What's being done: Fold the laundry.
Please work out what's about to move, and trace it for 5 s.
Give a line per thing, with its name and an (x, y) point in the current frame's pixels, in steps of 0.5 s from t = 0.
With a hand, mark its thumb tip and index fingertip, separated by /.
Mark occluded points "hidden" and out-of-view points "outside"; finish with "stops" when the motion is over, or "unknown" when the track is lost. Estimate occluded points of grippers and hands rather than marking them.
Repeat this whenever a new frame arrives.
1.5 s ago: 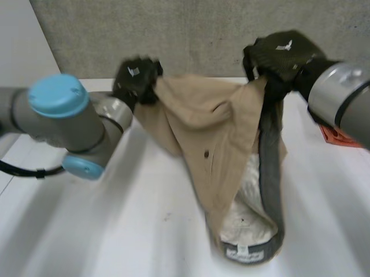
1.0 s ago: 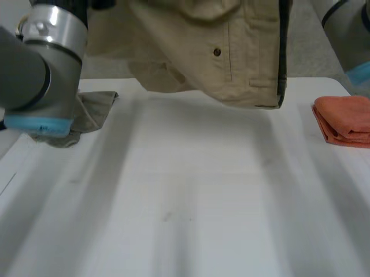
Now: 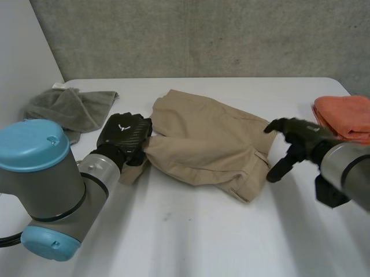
khaki shorts: (203, 144) (200, 149) (198, 153) (195, 155) (195, 147) (194, 140) (194, 137) (194, 139) (194, 142) (194, 141) (207, 167)
left robot hand: (142, 158)/(149, 136) (142, 149)/(148, 128) (141, 140)/(146, 119) (140, 136)/(145, 114) (138, 154)/(142, 122) (136, 172)/(139, 130) (135, 187)/(139, 141) (135, 196)/(141, 156) (135, 205)/(143, 171) (139, 187)/(145, 164) (137, 191)/(151, 166)
right robot hand: (271, 179)/(266, 131) (273, 162)/(263, 124) (275, 146)/(261, 118) (275, 136)/(258, 115) (270, 151)/(255, 130) (265, 165)/(252, 144) (262, 175)/(250, 152) (264, 176)/(252, 153) (267, 177)/(253, 153) (268, 178)/(254, 155) (285, 198)/(263, 177)

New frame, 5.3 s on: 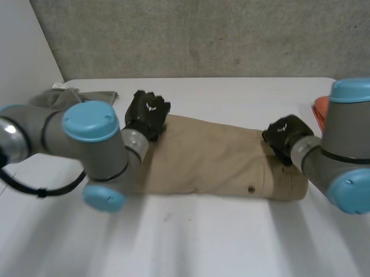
khaki shorts: (213, 160) (211, 156) (208, 152) (217, 153) (232, 159) (215, 166) (211, 167) (211, 165) (210, 158) (210, 152) (218, 151)
left robot hand: (157, 134)/(168, 107) (155, 143)/(165, 106) (154, 152)/(163, 105) (151, 153)/(160, 99) (154, 150)/(163, 95) (181, 172)/(191, 123) (179, 167)/(195, 116) (175, 161)/(197, 106) (177, 162)/(204, 104) (179, 163)/(212, 102) (180, 163)/(215, 101)
right robot hand: (283, 161)/(266, 140) (281, 164)/(270, 145) (278, 167)/(273, 149) (267, 158)/(261, 140) (248, 142)/(230, 117) (240, 163)/(226, 122) (250, 163)/(233, 115) (254, 161)/(235, 114) (243, 165)/(225, 125) (232, 169)/(215, 137) (244, 160)/(224, 127)

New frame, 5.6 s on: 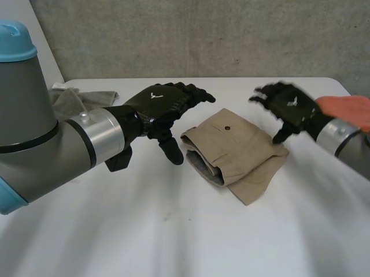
khaki shorts: (234, 154) (233, 154) (231, 154) (225, 153) (256, 141) (295, 127) (334, 113) (343, 111) (344, 113) stops
left robot hand: (179, 162)/(213, 100) (180, 164)/(213, 103) (180, 165)/(214, 104) (180, 165)/(214, 104) (181, 165)/(214, 103) (181, 164)/(215, 103) (181, 164)/(215, 102) (147, 142)/(170, 83) (103, 114)/(113, 59) (74, 116)/(81, 73) (66, 122)/(71, 96)
right robot hand: (276, 141)/(250, 99) (279, 171)/(247, 134) (276, 179)/(243, 144) (261, 169)/(232, 141) (287, 154)/(265, 128) (324, 138)/(310, 113) (361, 122)/(356, 97) (319, 136)/(309, 100) (257, 157)/(240, 108) (238, 183)/(219, 129) (246, 193)/(226, 141)

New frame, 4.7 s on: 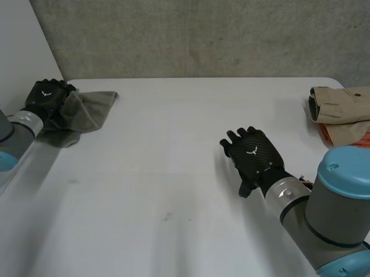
gray towel: (67, 115) (68, 114) (130, 146) (179, 171) (179, 171) (171, 161) (168, 145) (176, 108) (185, 94) (198, 157) (198, 157)
left robot hand: (66, 125)/(75, 89) (66, 120)/(68, 101) (116, 137)/(123, 100) (156, 151)/(168, 105) (157, 156)/(168, 134) (157, 111)/(166, 89) (140, 88)/(150, 65) (119, 67)/(126, 46) (105, 77)/(110, 51) (119, 180)/(130, 136) (134, 178)/(153, 148)
right robot hand: (243, 194)/(223, 142) (248, 192)/(228, 140) (262, 178)/(246, 126) (274, 170)/(259, 117) (272, 178)/(254, 126) (276, 166)/(257, 116) (242, 184)/(225, 143) (260, 120)/(246, 87) (271, 93)/(259, 65) (259, 188)/(240, 161) (259, 191)/(241, 163)

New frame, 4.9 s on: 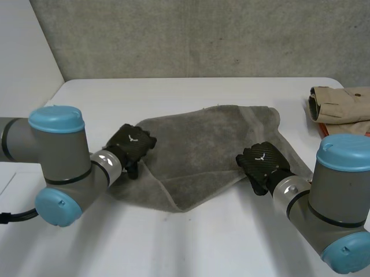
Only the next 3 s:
gray towel: (198, 157) (198, 157) (197, 162) (197, 166) (195, 131) (194, 95) (193, 66)
left robot hand: (134, 177)/(154, 144) (136, 184)/(151, 163) (130, 184)/(144, 162) (124, 183)/(136, 162) (108, 118)/(118, 104) (91, 52)/(99, 46) (78, 0)/(84, 0)
right robot hand: (259, 191)/(240, 163) (260, 190)/(242, 162) (259, 190)/(241, 162) (259, 190)/(240, 162) (277, 125)/(261, 104) (295, 60)/(281, 46) (309, 9)/(298, 0)

